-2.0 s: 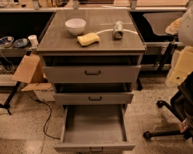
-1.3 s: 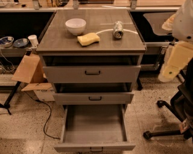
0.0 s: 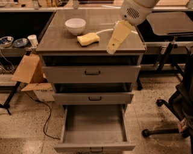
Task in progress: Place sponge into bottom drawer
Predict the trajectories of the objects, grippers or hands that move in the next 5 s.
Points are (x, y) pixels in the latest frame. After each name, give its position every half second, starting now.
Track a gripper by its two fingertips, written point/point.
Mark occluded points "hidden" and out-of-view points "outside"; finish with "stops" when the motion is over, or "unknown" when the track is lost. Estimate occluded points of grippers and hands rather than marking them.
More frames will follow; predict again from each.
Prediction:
black office chair: (182, 107) (182, 107) (184, 112) (187, 117) (188, 118) (186, 116) (185, 115) stops
robot gripper: (110, 53)/(109, 51) (103, 52)/(101, 49) (95, 49)/(95, 46) (88, 45)/(91, 43) (86, 44)/(88, 42) (73, 39)/(78, 37) (67, 34)/(74, 32) (65, 34)/(74, 31) (60, 34)/(74, 30) (57, 35)/(76, 29) (62, 38)/(81, 31)

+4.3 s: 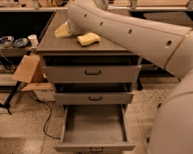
yellow sponge: (88, 39) (89, 39) (90, 39) (90, 39) (90, 39) (89, 40) (91, 39) (90, 37) (90, 45) (91, 66) (88, 86)
robot gripper: (56, 35)/(74, 29) (61, 37)/(79, 31) (66, 39)/(85, 32) (70, 40)/(89, 34) (74, 40)/(90, 34) (77, 39)/(91, 35) (81, 37)/(91, 34) (81, 32)/(88, 31) (82, 39)/(87, 37) (83, 62)/(87, 59) (81, 84)/(83, 81)

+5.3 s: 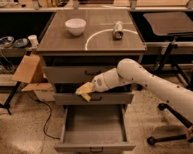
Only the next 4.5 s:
yellow sponge: (84, 95) (84, 97) (84, 104) (83, 115) (81, 123) (81, 126) (83, 128) (88, 128) (91, 128) (92, 130)
black office chair: (185, 120) (186, 122) hidden hidden hidden (188, 128) (188, 128) (187, 127) (184, 126) (182, 125)
robot gripper: (76, 94)/(78, 90) (76, 95)/(79, 91) (77, 102)/(80, 98) (78, 113)/(81, 109) (76, 120)/(81, 118) (77, 122)/(82, 122) (81, 123)/(86, 125) (85, 123)/(91, 126) (86, 120)/(94, 125) (85, 117)/(95, 124)

